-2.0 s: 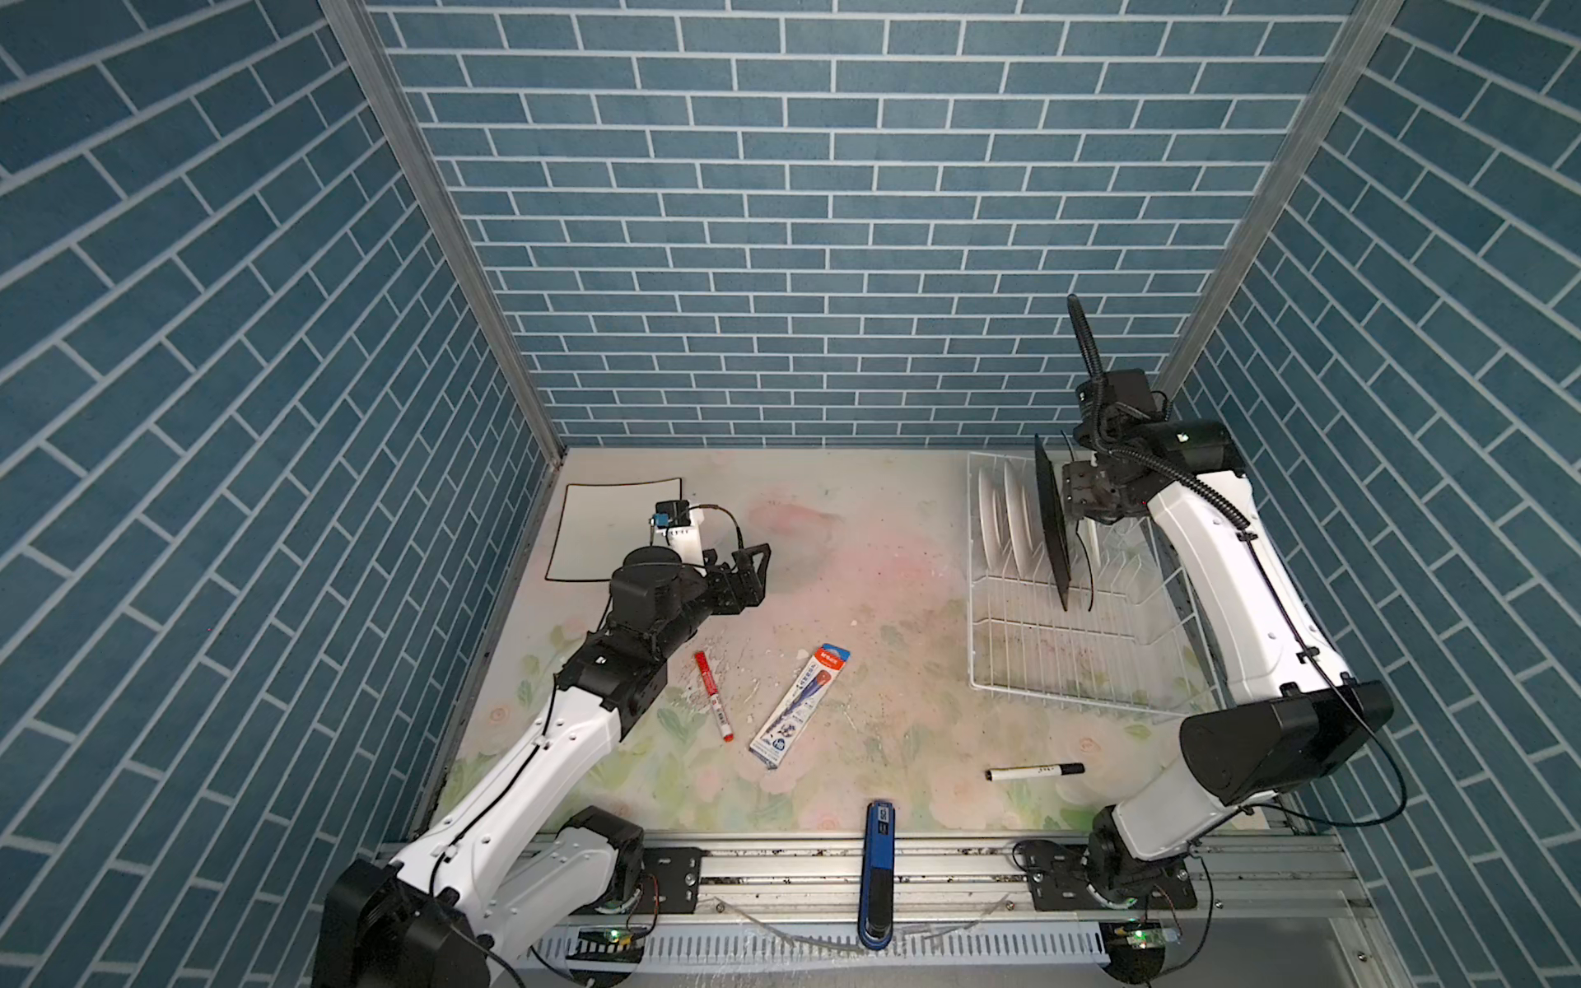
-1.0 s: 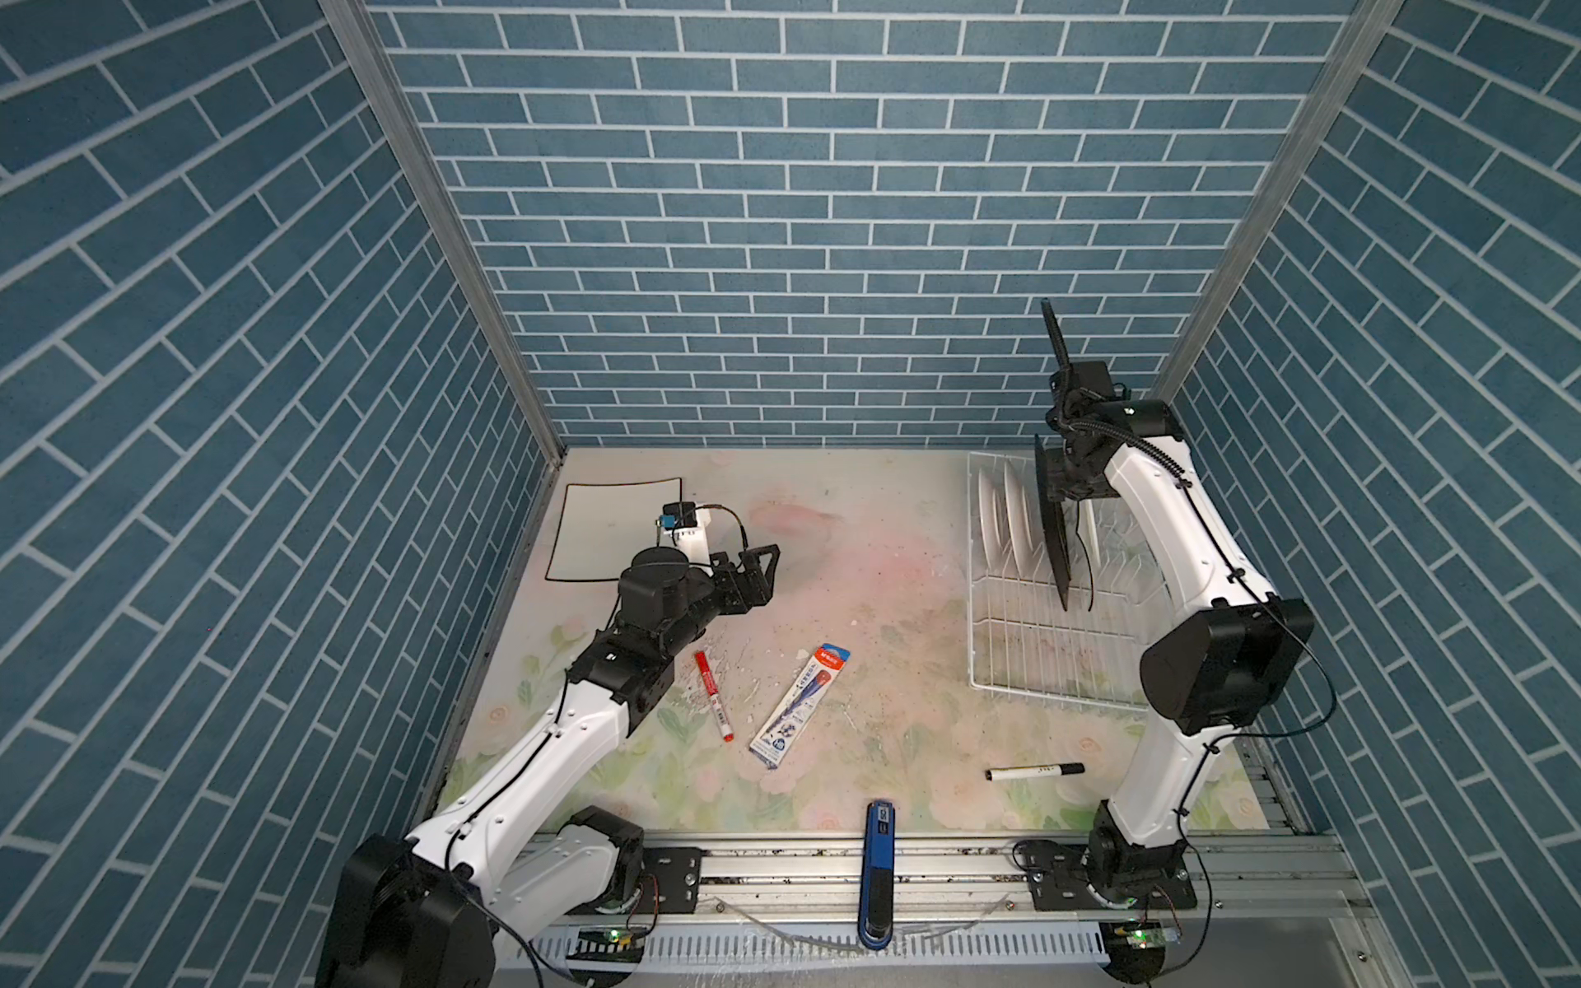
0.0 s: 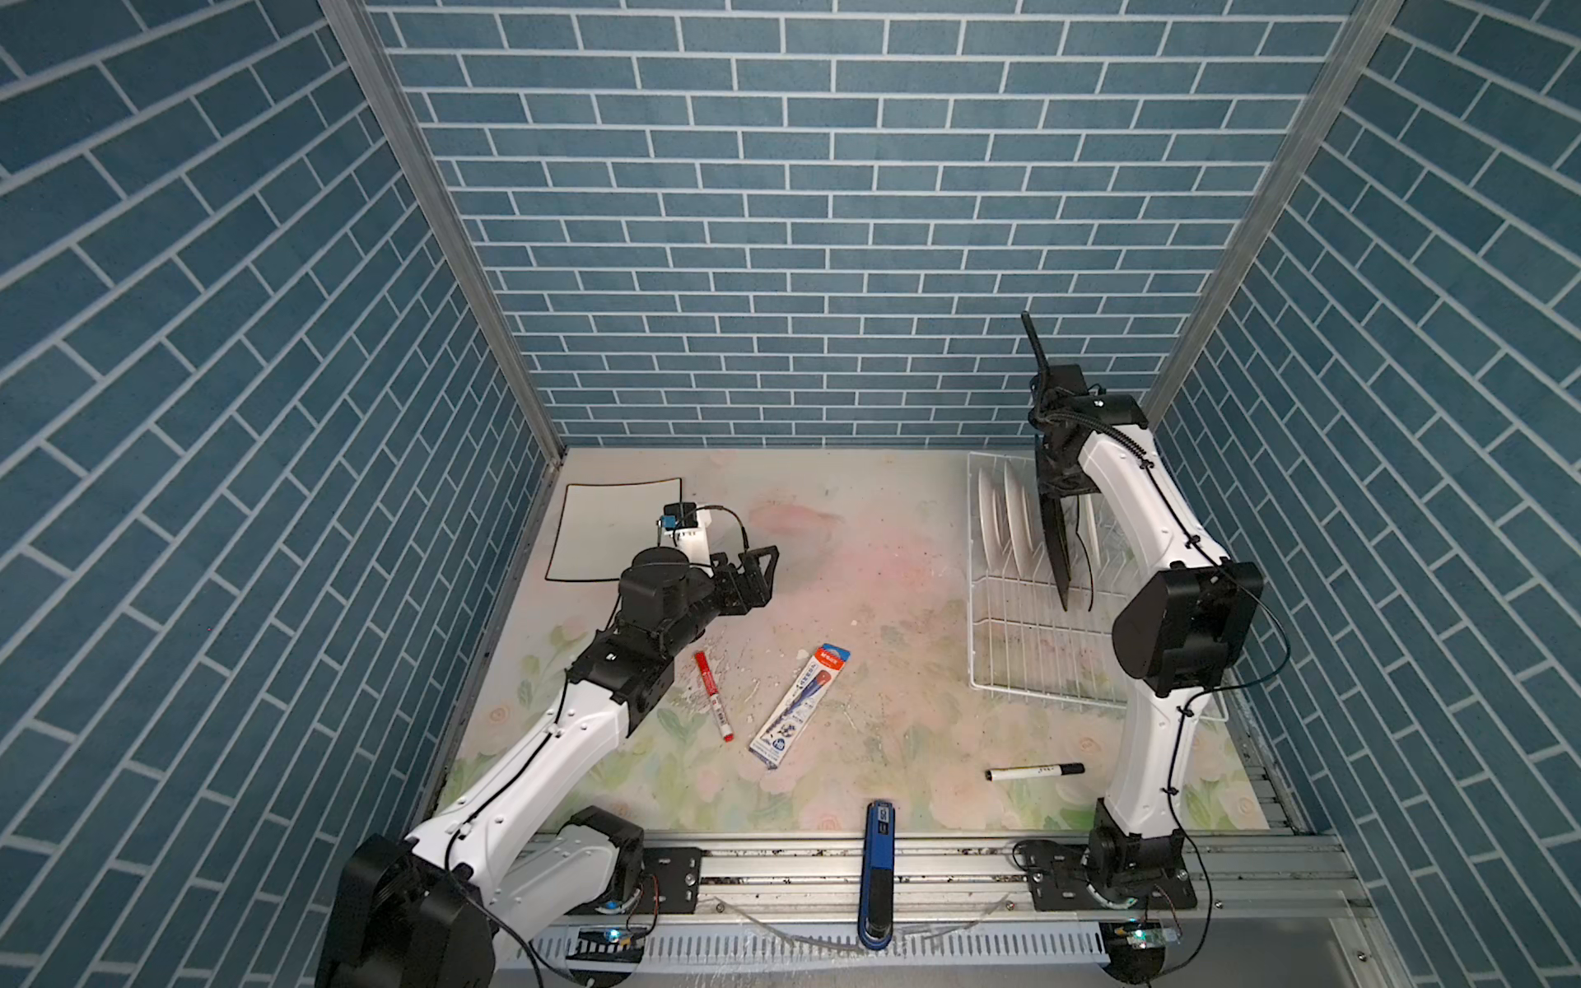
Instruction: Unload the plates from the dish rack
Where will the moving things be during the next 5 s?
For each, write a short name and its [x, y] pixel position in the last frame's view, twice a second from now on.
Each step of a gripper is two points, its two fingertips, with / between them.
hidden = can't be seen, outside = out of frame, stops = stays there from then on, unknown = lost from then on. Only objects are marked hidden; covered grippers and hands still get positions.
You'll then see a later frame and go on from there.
white square plate with black rim: [1082, 534] [1082, 534] [1082, 534] [1082, 534] [1082, 534] [1082, 534] [1082, 534] [1083, 532] [1085, 526] [1089, 516] [1094, 501]
robot's right gripper: [1069, 486]/[1098, 482] [1073, 489]/[1096, 486] [1077, 489]/[1092, 487] [1081, 489]/[1093, 486] [1086, 488]/[1096, 486] [1088, 489]/[1097, 487] [1088, 489]/[1097, 487] [1087, 489]/[1096, 487] [1086, 480]/[1095, 477] [1090, 471]/[1100, 469] [1095, 459]/[1105, 456]

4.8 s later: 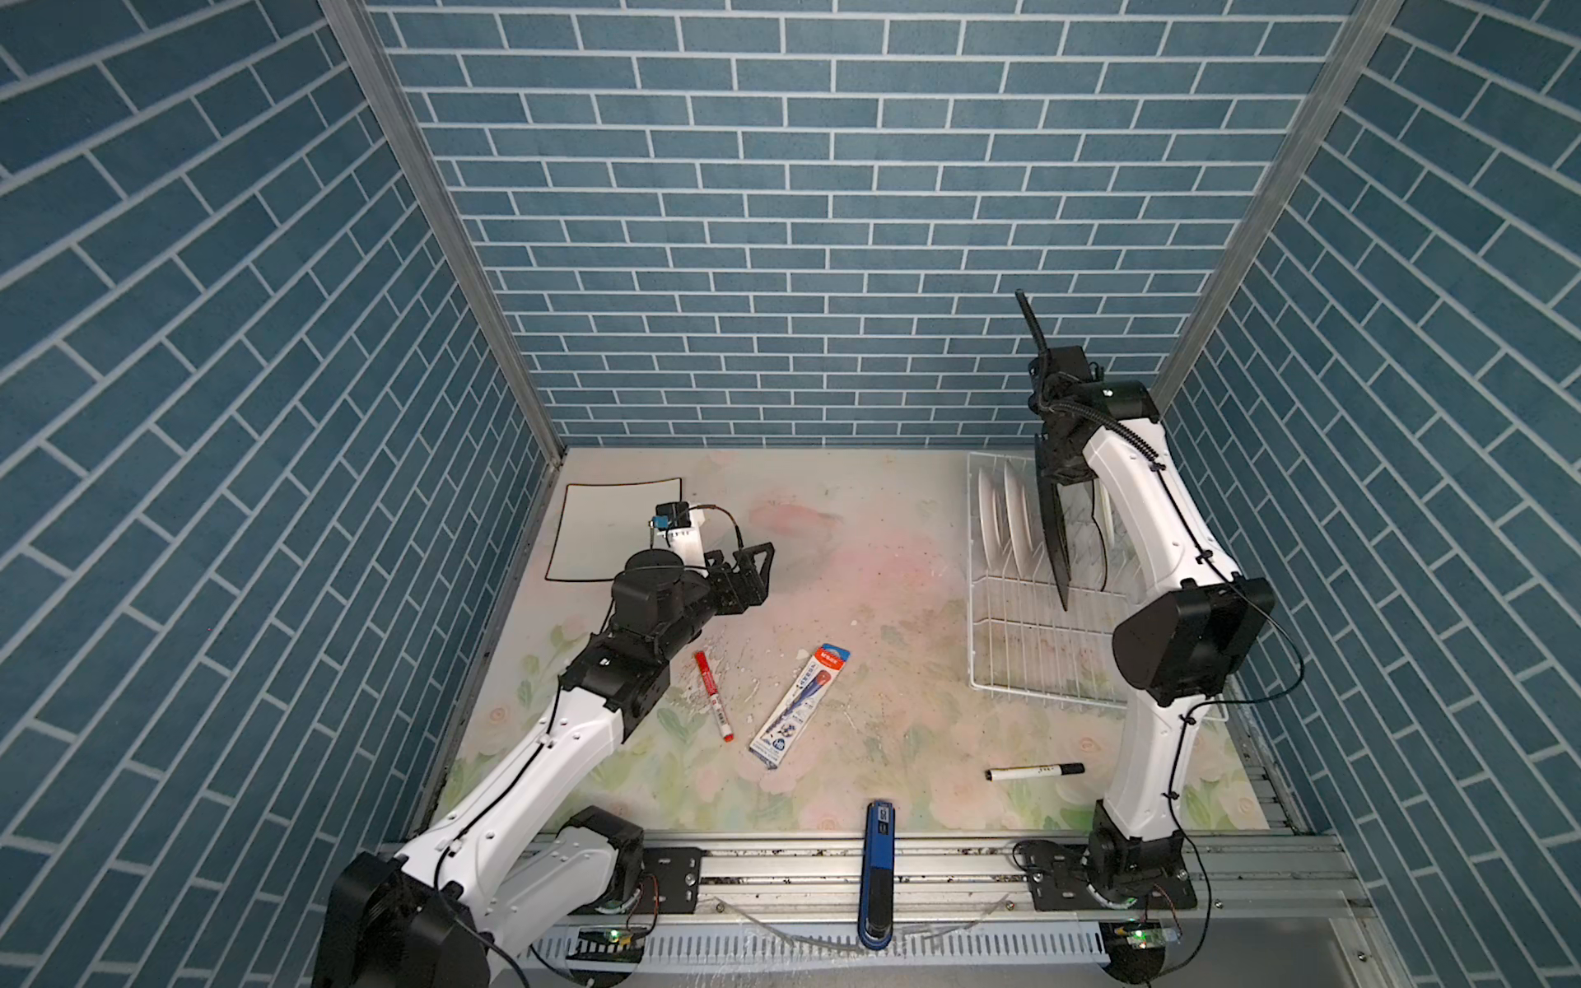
white square plate with black rim: [1092, 509] [1097, 489] [1082, 478] [1065, 471] [1039, 479] [1013, 487] [982, 495] [926, 501] [895, 499] [886, 501] [880, 516]
robot's left gripper: [725, 554]/[773, 548] [724, 556]/[771, 550] [721, 555]/[769, 550] [719, 553]/[766, 549] [721, 553]/[768, 550] [718, 555]/[764, 550] [732, 558]/[777, 553] [759, 554]/[800, 548] [773, 547]/[807, 538] [768, 542]/[799, 528] [776, 544]/[799, 525]
robot's right gripper: [1093, 464]/[1103, 462] [1092, 446]/[1102, 442] [1095, 413]/[1106, 409] [1080, 413]/[1092, 409] [1081, 425]/[1093, 421] [1051, 468]/[1063, 464] [1009, 478]/[1019, 475] [953, 482]/[962, 479] [926, 478]/[934, 476] [927, 477]/[934, 478] [920, 499]/[925, 502]

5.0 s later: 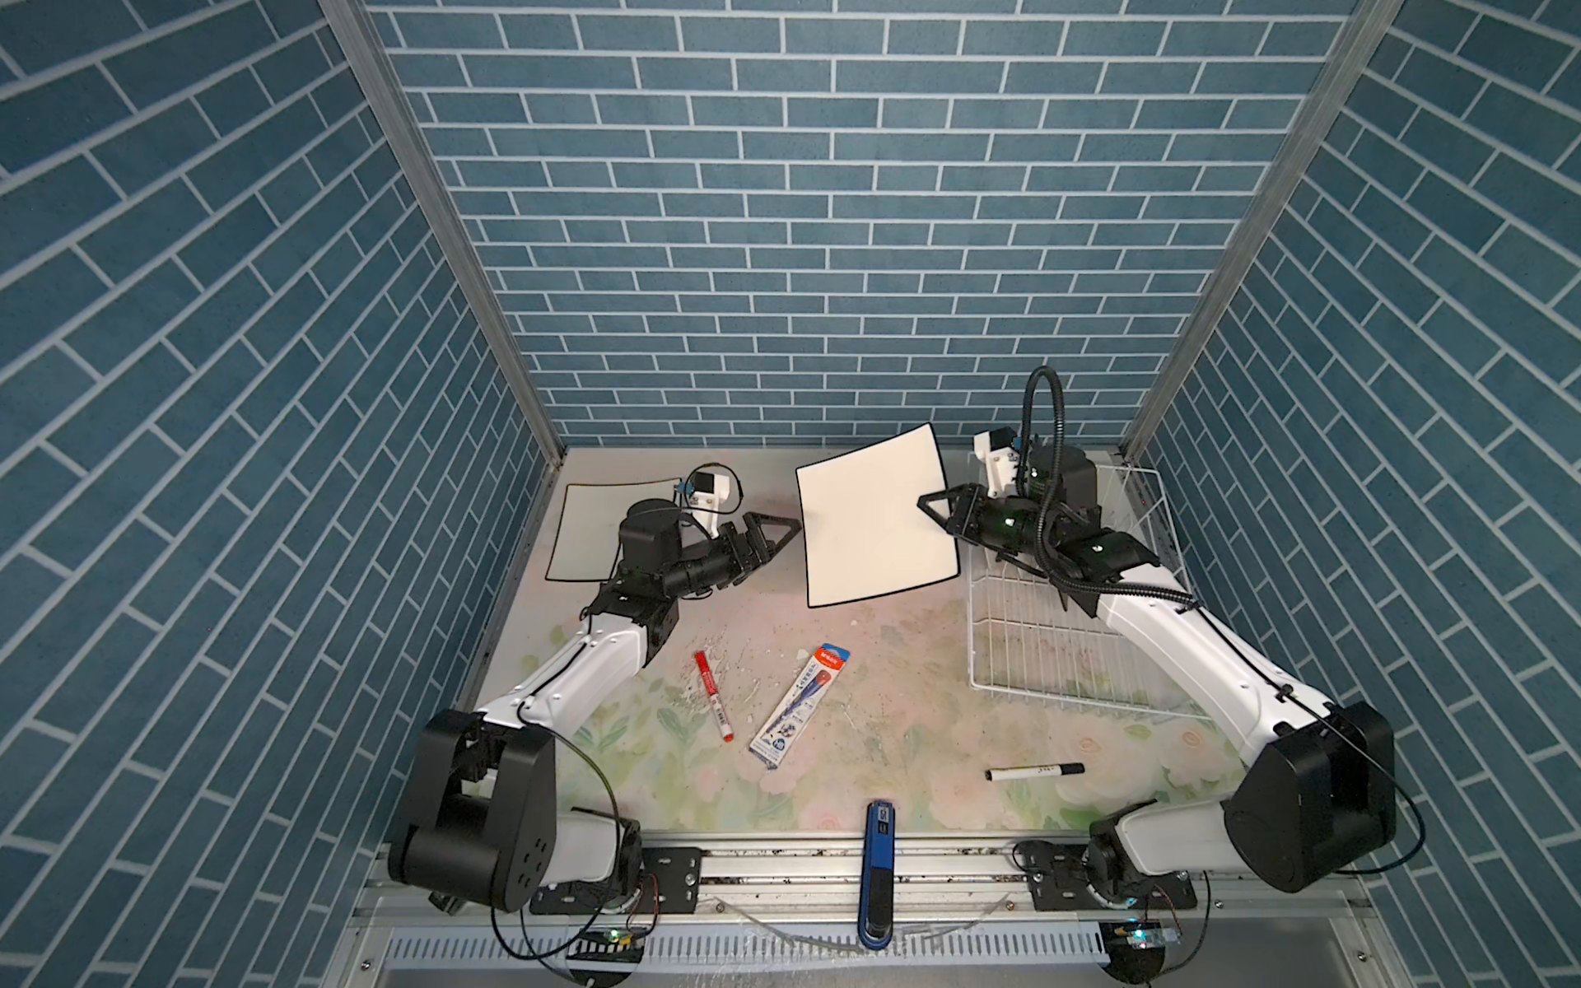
white square plate with black rim: [880, 516] [872, 514] [865, 509] [858, 511] [850, 517] [844, 519] [840, 519] [838, 519] [836, 519] [802, 498] [760, 493]
robot's left gripper: [776, 544]/[799, 525] [780, 540]/[801, 521] [788, 536]/[803, 517] [793, 528]/[803, 511] [795, 524]/[803, 512] [798, 523]/[803, 514] [800, 515]/[801, 512] [802, 515]/[803, 512] [801, 518]/[803, 514] [764, 492]/[764, 488] [723, 499]/[723, 494]
robot's right gripper: [920, 499]/[925, 502] [917, 503]/[920, 506] [914, 503]/[916, 506] [911, 495]/[912, 498] [900, 503]/[901, 506] [888, 509]/[889, 512] [887, 506]/[888, 509] [888, 493]/[890, 510] [907, 472]/[908, 502] [932, 455]/[933, 483] [936, 451]/[937, 480]

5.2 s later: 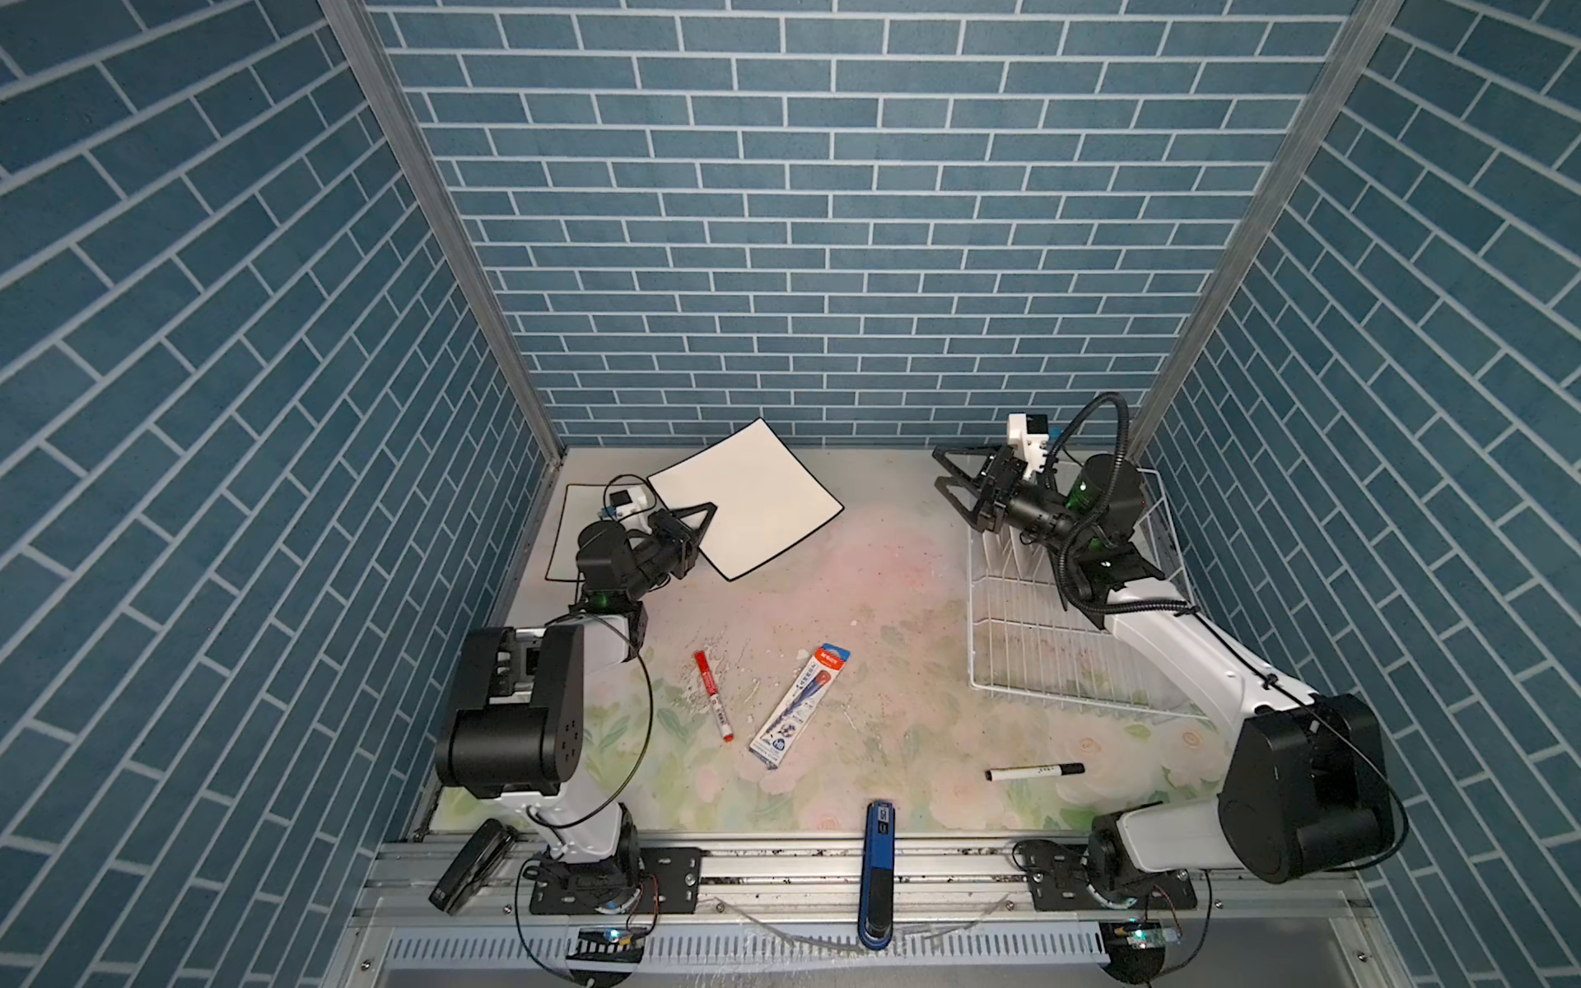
white square plate with black rim: [746, 499] [697, 507] [654, 523] [617, 534] [610, 530] [606, 523] [600, 518] [593, 506] [603, 514] stops
robot's left gripper: [712, 510]/[713, 505] [669, 526]/[669, 521] [635, 549]/[635, 543] [601, 560]/[601, 554] [594, 555]/[593, 549] [586, 547]/[586, 541] [581, 543]/[580, 537] [580, 532]/[579, 526] [587, 539]/[586, 533] stops

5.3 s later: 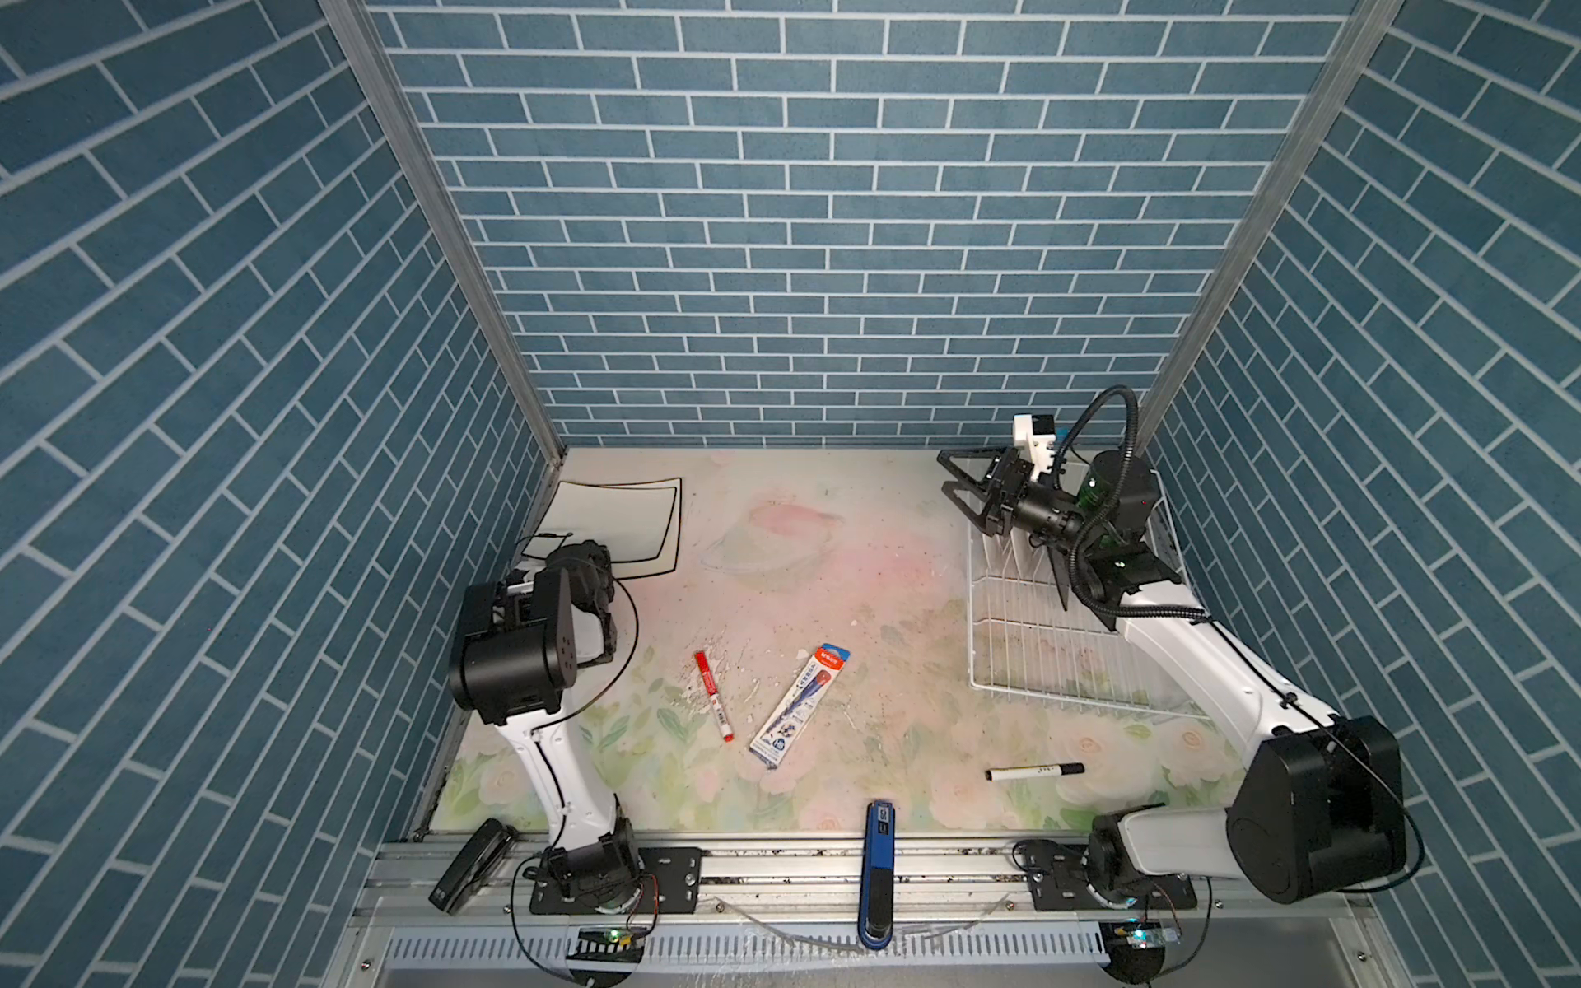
robot's left gripper: [591, 547]/[590, 541] [591, 547]/[589, 540] [590, 548]/[586, 525] [591, 555]/[585, 516] [595, 559]/[592, 512] [599, 556]/[597, 505] [603, 557]/[601, 506] [605, 565]/[604, 512] [605, 569]/[604, 516] [606, 574]/[605, 519] [604, 585]/[605, 529]

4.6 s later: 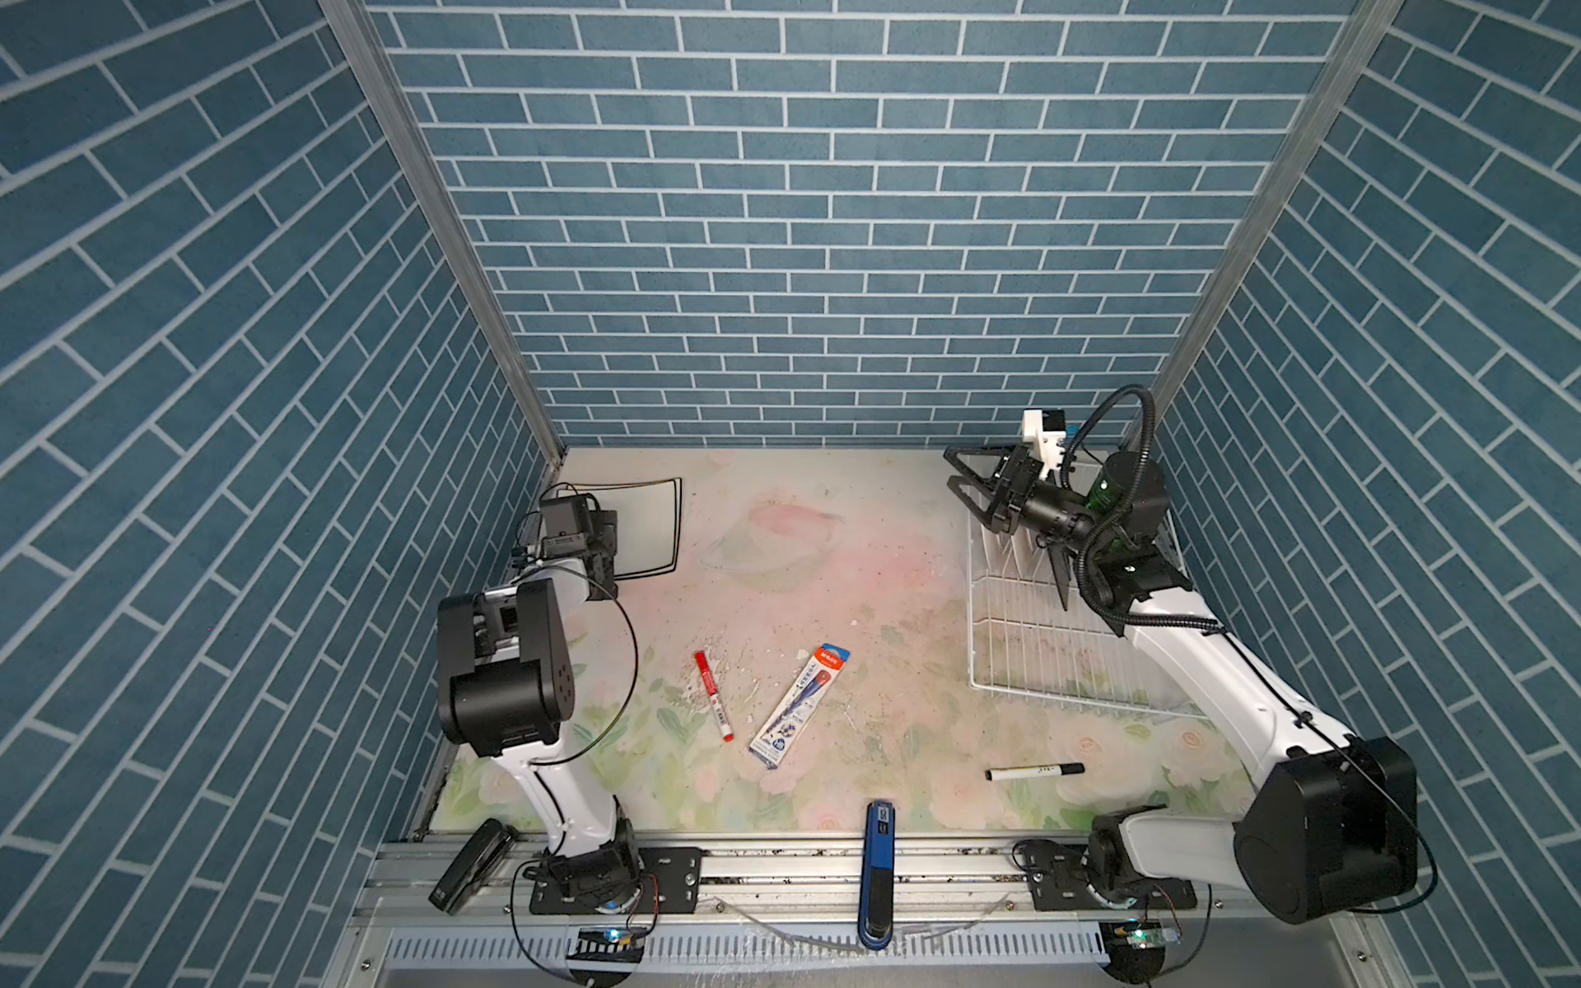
robot's right gripper: [949, 451]/[950, 479] [951, 452]/[953, 480] [951, 453]/[953, 482] [951, 453]/[953, 482] [952, 453]/[954, 482] [949, 453]/[952, 483] [949, 453]/[952, 483] [949, 453]/[951, 483] [949, 453]/[952, 483] [946, 463]/[953, 493] [976, 483]/[1011, 505]

